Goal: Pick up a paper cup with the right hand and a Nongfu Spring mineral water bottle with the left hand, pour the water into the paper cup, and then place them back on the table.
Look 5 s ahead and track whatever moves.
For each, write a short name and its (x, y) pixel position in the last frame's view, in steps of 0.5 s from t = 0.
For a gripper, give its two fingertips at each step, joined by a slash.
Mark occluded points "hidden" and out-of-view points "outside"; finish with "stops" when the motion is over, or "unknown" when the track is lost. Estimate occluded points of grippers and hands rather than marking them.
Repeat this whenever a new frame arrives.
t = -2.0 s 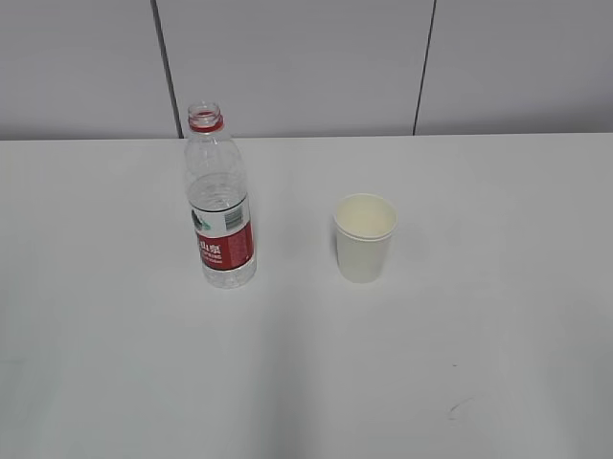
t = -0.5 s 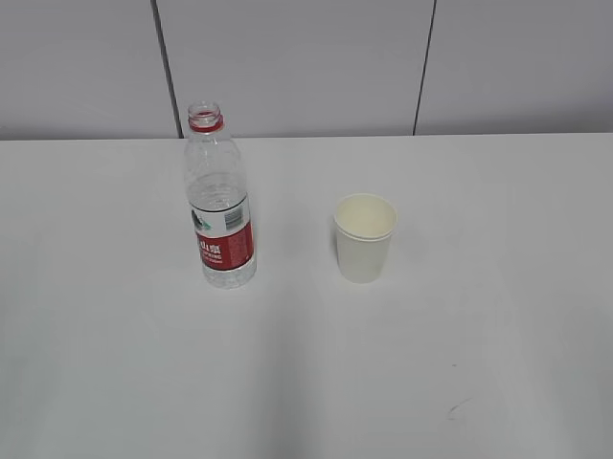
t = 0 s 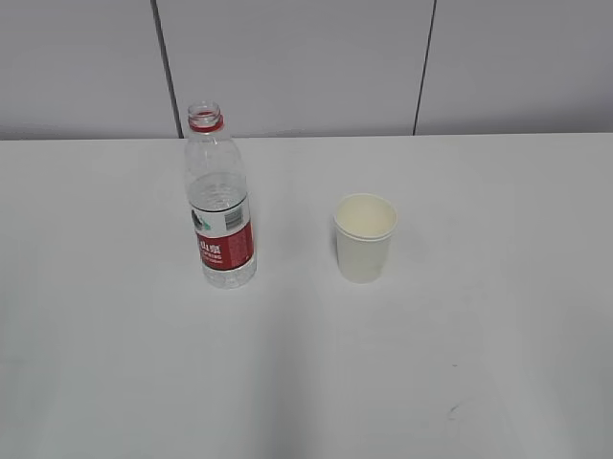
robot's left gripper: outside outside outside outside outside outside outside outside outside outside/(11, 174) (34, 192)/(77, 203)
robot's right gripper: outside outside outside outside outside outside outside outside (564, 173)/outside (494, 211)/(548, 183) (444, 247)/(488, 216)

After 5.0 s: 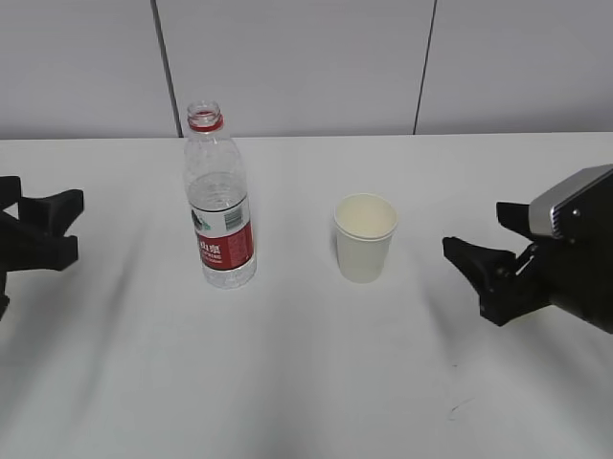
robot's left gripper: (28, 190)/(72, 201) (74, 213)/(112, 223) (87, 218)/(124, 228) (95, 220)/(131, 231) (104, 221)/(139, 234) (114, 234)/(148, 247) (142, 229)/(181, 245) (188, 224)/(222, 243) (211, 231)/(242, 250) (219, 234)/(249, 252) (220, 235)/(244, 248)
robot's right gripper: (449, 244)/(493, 214) (410, 249)/(447, 218) (372, 271)/(404, 240) (359, 267)/(389, 238) (345, 266)/(373, 236) (345, 257)/(370, 231) stops

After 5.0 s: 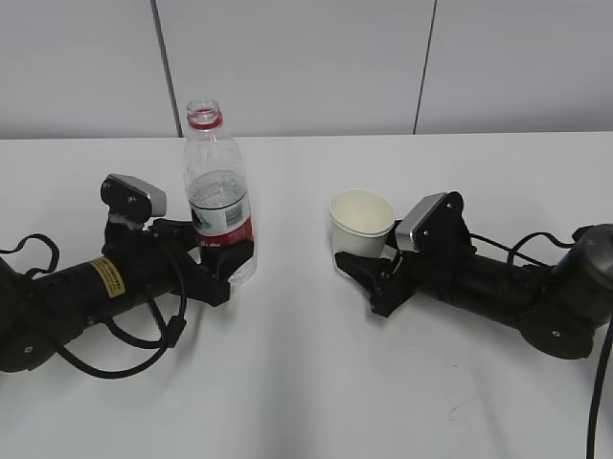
clear water bottle with red label: (218, 201) (213, 170) (206, 169) (219, 154) (227, 142) (230, 147) (234, 157) (232, 160) (230, 163) (228, 166) (229, 172)
white paper cup: (360, 232) (357, 235) (357, 230) (351, 226) (344, 218) (340, 216) (336, 216) (334, 218) (332, 221) (330, 225) (328, 234)
robot's left gripper: (220, 235)/(244, 248) (212, 204)/(236, 219) (187, 197)/(211, 219) (191, 173)/(212, 198) (194, 152)/(212, 180) (201, 146)/(215, 177) (196, 156)/(206, 188) (189, 145)/(198, 178) (191, 148)/(195, 182) (192, 152)/(193, 186) (191, 152)/(190, 187)
robot's right gripper: (343, 255)/(367, 230) (341, 258)/(364, 232) (340, 254)/(363, 227) (333, 252)/(355, 224) (328, 243)/(348, 215) (326, 231)/(347, 205) (321, 242)/(340, 214) (320, 248)/(337, 218) (321, 245)/(339, 216) (317, 251)/(334, 221) (318, 261)/(333, 229)

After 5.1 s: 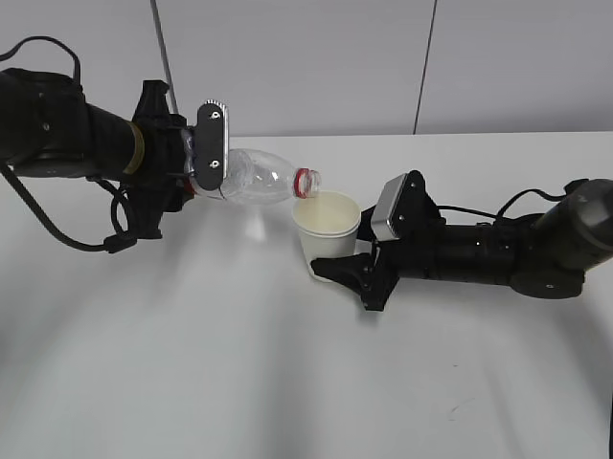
robot's left gripper: (190, 152)/(189, 187) (186, 142)/(184, 176) (187, 134)/(184, 168) (187, 133)/(183, 168) (187, 132)/(183, 166) (188, 131)/(182, 165) stops

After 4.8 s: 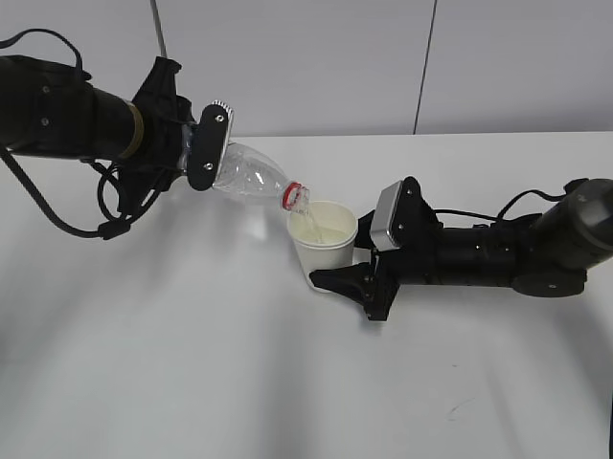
clear water bottle with red label: (223, 167) (226, 163) (243, 141) (230, 100) (206, 109) (193, 141) (202, 171) (205, 177) (208, 179) stops
white paper cup: (324, 246) (323, 235) (328, 216) (350, 180) (374, 158) (392, 158) (389, 180) (387, 188) stops
robot's left gripper: (189, 129)/(180, 162) (188, 129)/(182, 163) (199, 134)/(205, 167) (198, 128)/(220, 151) (190, 149)/(218, 163) (190, 178)/(218, 187) (202, 211)/(228, 220) (204, 212)/(230, 221) (204, 214)/(236, 226) (158, 208)/(196, 221) (62, 189)/(105, 195)
robot's right gripper: (316, 274)/(328, 240) (313, 263)/(326, 230) (315, 241)/(331, 211) (330, 203)/(354, 181) (354, 180)/(383, 162) (373, 177)/(404, 162) (372, 198)/(402, 182) (371, 208)/(400, 193) (375, 214)/(415, 196) (395, 225)/(436, 209) (456, 208)/(500, 202)

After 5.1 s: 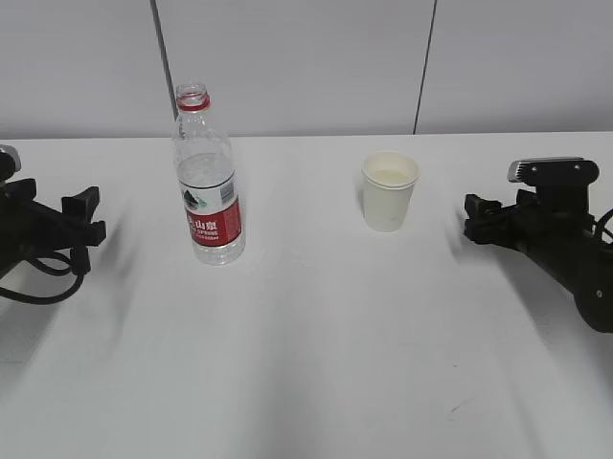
robot's left gripper: (46, 188)/(90, 194) (34, 166)/(78, 172) (35, 174)/(78, 179) outside/(35, 174) outside/(16, 178) outside outside outside outside outside outside
robot's right gripper: (472, 204)/(516, 200) (478, 188)/(522, 183) (502, 197)/(548, 191) (510, 175)/(558, 170) (520, 181)/(570, 175) (549, 204)/(604, 198) (608, 279)/outside outside outside outside outside

